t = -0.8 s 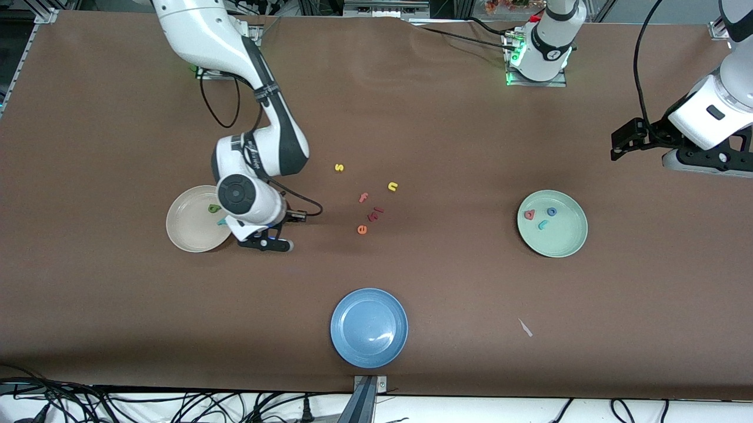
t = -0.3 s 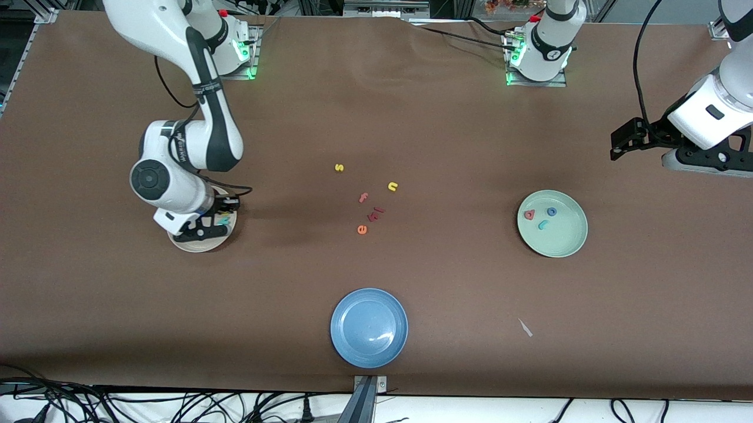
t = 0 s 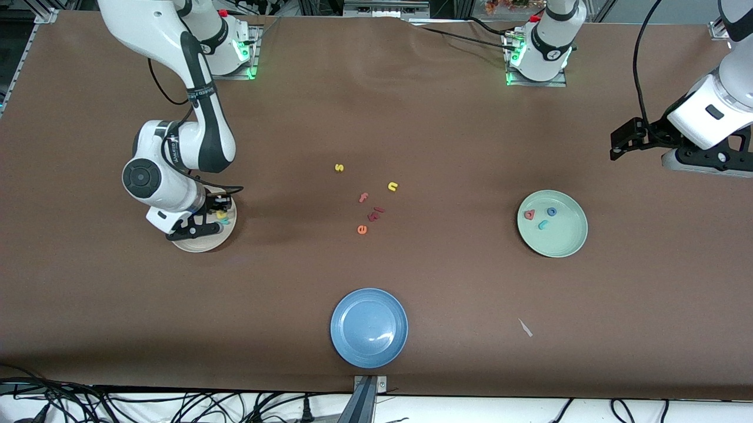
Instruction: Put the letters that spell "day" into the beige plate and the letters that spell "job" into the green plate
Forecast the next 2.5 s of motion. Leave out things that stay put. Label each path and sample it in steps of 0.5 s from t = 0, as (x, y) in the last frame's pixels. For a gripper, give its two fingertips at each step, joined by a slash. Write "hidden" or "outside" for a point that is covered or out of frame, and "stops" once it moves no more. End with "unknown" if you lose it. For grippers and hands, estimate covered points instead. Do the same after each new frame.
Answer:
robot's right gripper: (211, 212)/(224, 209) (201, 214)/(233, 209) (209, 199)/(243, 197) (156, 177)/(199, 173) (94, 136)/(142, 133) (78, 144)/(125, 140)

